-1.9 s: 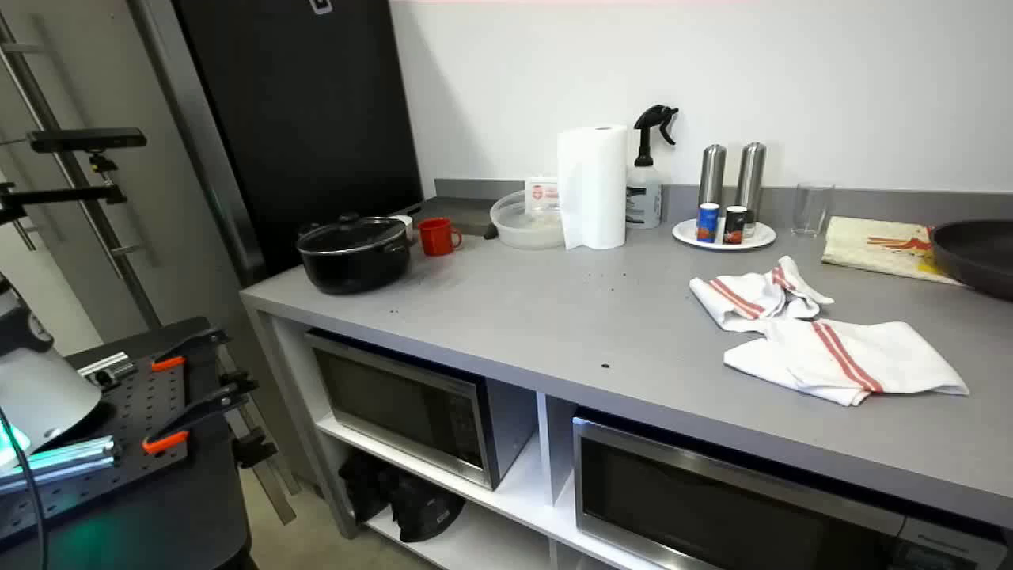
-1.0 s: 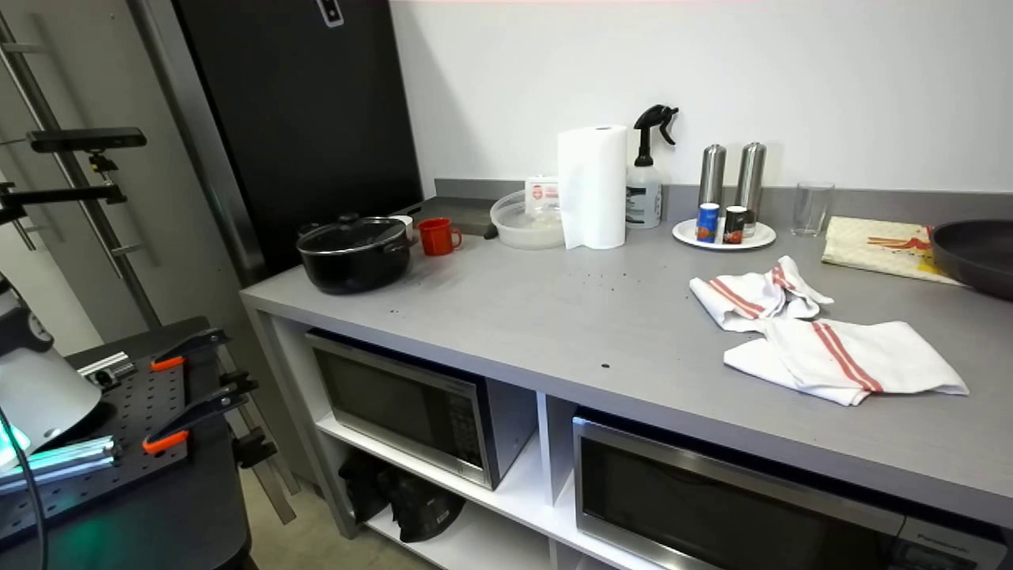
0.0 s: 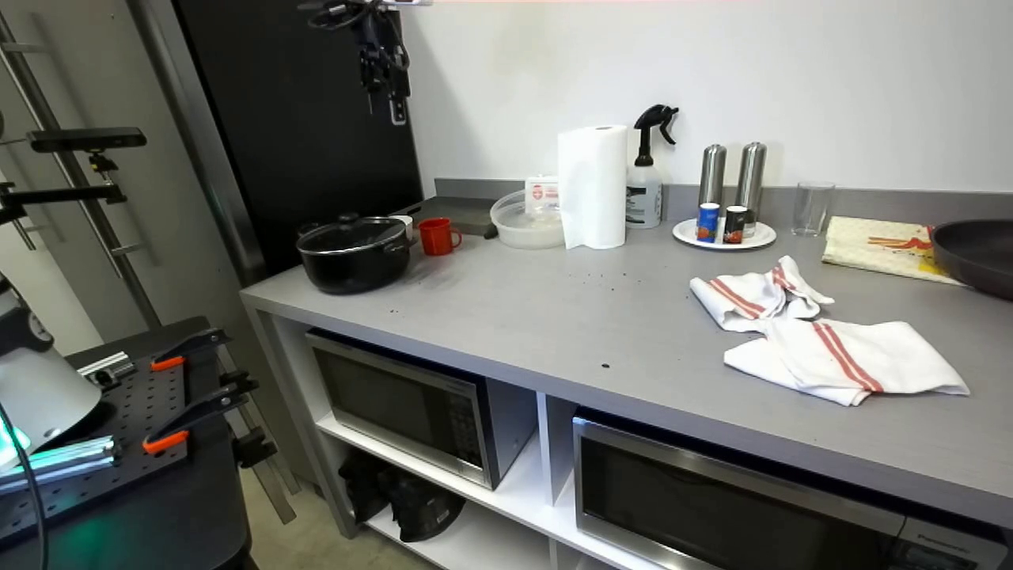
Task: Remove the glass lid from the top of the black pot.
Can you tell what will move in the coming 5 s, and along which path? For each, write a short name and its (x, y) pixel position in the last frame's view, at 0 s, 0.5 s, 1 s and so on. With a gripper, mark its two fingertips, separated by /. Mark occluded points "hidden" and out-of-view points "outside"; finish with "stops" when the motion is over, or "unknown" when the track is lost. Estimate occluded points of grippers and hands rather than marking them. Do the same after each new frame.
gripper: (401, 125)/(382, 117) (397, 151)/(374, 147) (393, 168)/(368, 167) (377, 185)/(351, 183) (370, 199)/(344, 196) (373, 211)/(348, 207) (373, 217)/(348, 211) (370, 217)/(346, 211) (370, 219)/(348, 212) stops

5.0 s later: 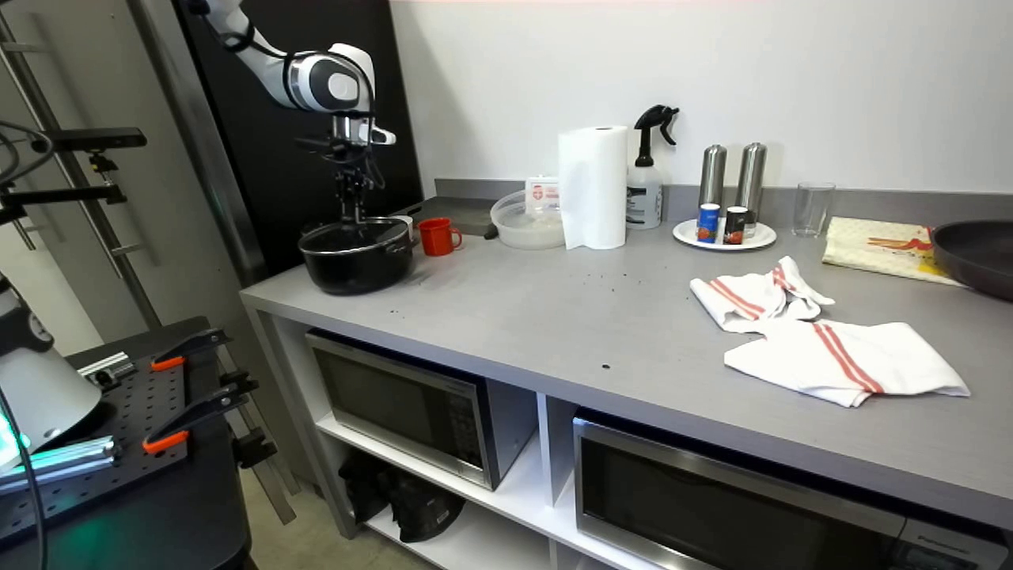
glass lid with black knob: (355, 234) (355, 234) (366, 215) (379, 195) (396, 177) (444, 176) (487, 186) (505, 218) (506, 251) (514, 277) (519, 287)
gripper: (363, 220)/(352, 216) (363, 220)/(352, 216) (360, 207)/(348, 203) (364, 178)/(352, 175) (404, 160)/(394, 158) (453, 157)/(444, 155) (493, 169)/(485, 167) (511, 202)/(504, 198) (513, 239)/(505, 232) (519, 267)/(512, 258) (524, 277)/(516, 269)

